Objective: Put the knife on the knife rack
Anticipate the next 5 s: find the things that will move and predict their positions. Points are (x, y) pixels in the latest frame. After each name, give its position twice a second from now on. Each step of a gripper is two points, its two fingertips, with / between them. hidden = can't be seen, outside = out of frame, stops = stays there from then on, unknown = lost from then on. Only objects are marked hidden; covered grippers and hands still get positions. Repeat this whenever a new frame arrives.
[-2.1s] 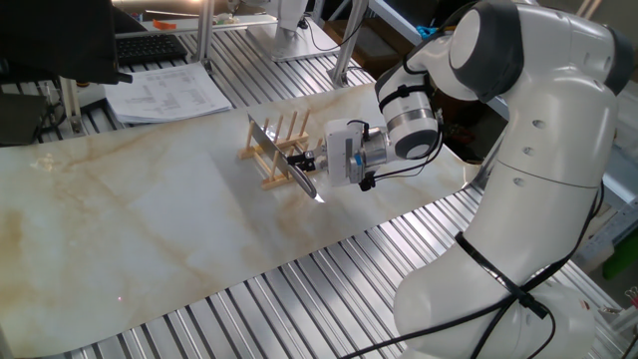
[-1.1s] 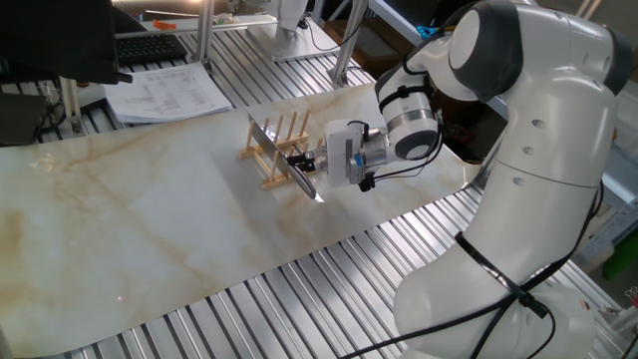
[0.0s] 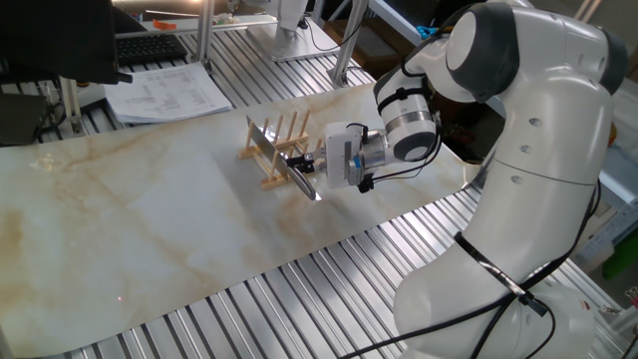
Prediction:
gripper: (288, 172)/(287, 167) (288, 172)/(287, 167) (288, 172)/(287, 167) (288, 172)/(287, 167) (289, 175)/(286, 164) (293, 175)/(287, 155) (296, 174)/(290, 154) (299, 168)/(292, 147) (302, 164)/(294, 143) (311, 143)/(299, 122) (301, 137)/(285, 117)

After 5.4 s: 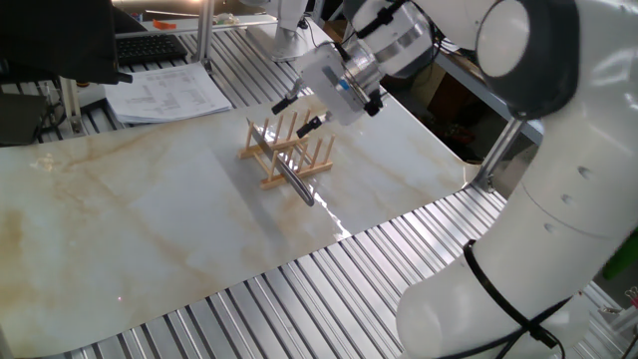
gripper: (297, 135)/(276, 115) (297, 129)/(270, 112) (299, 122)/(267, 111) (302, 113)/(266, 108) (305, 105)/(267, 111) (306, 104)/(268, 112) (306, 104)/(268, 112) (306, 104)/(268, 112) (285, 111)/(285, 111) (288, 117)/(288, 117) (294, 123)/(294, 123)

